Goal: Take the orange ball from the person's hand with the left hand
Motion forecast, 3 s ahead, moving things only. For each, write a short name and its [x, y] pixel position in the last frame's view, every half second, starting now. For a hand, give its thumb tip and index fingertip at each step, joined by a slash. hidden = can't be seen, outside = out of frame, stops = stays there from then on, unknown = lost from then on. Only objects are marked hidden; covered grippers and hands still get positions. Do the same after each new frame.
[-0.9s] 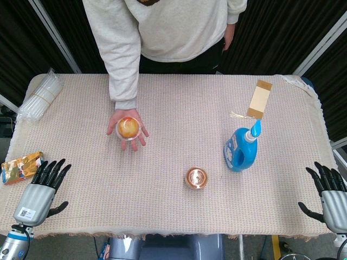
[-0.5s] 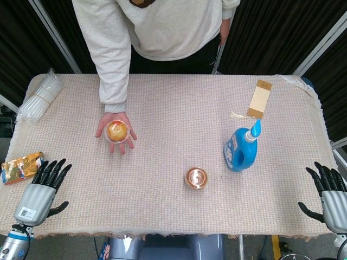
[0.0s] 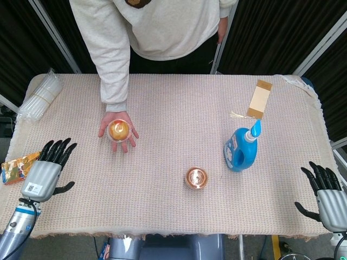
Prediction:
orange ball in clear cup: [119, 130] [119, 129] [119, 129] [118, 130] [126, 126] [107, 157] [103, 176]
left robot hand: [74, 183]/[76, 144] [93, 151]/[98, 116] [118, 143]/[123, 114] [120, 140]/[123, 118] [125, 137]/[130, 115] [103, 167]/[109, 147] [97, 186]/[105, 159]
right robot hand: [295, 203]/[301, 168] [297, 204]/[304, 168] [300, 205]/[308, 170] stops
human hand (person's right) on the left: [100, 136]/[114, 152] [99, 135]/[114, 151] [100, 135]/[114, 150] [99, 134]/[113, 150] [106, 134]/[119, 149] [104, 133]/[119, 146] [103, 132]/[119, 145]

